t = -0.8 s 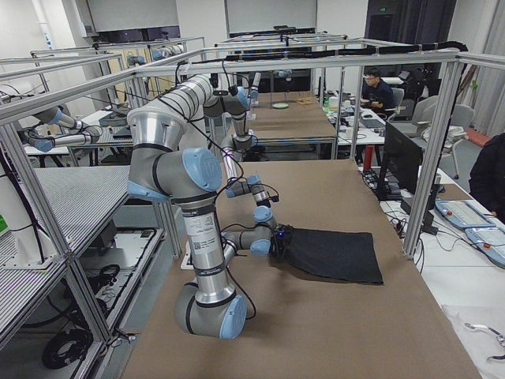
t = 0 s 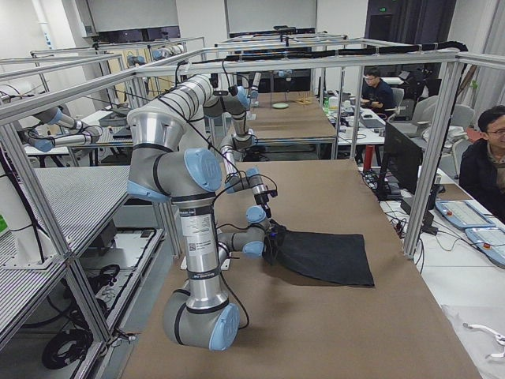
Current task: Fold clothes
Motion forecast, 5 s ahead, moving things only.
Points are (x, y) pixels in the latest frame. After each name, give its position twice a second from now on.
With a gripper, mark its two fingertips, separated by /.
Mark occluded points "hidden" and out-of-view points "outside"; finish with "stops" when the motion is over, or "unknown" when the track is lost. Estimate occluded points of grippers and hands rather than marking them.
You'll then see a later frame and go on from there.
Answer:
black garment: (320, 257) (315, 259) (311, 262) (310, 264) (315, 264) (317, 265) stops
left gripper: (269, 220)/(271, 219) (274, 217)/(277, 216) (280, 214)/(283, 213) (291, 213)/(294, 212) (310, 214)/(313, 214) (322, 219)/(325, 217) (328, 217)/(333, 215) (332, 209)/(340, 207) (336, 202)/(346, 199) (333, 197)/(343, 196) (331, 194)/(340, 193)
right gripper: (270, 262)/(271, 264) (273, 263)/(274, 265) (276, 265)/(277, 266) (283, 263)/(285, 265) (297, 257)/(299, 259) (304, 257)/(306, 259) (303, 256)/(306, 258) (299, 251)/(303, 254) (298, 248)/(302, 252) (310, 254)/(315, 260) (327, 264)/(333, 271)

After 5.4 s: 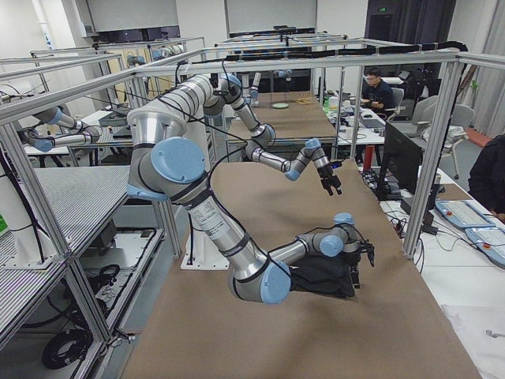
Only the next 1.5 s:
left gripper: (331, 195)/(340, 194) (332, 185)/(339, 184) (334, 176)/(339, 174) (336, 166)/(338, 164)
right gripper: (352, 278)/(357, 288) (367, 301)/(378, 315) (382, 325)/(399, 343) (398, 348)/(420, 370)

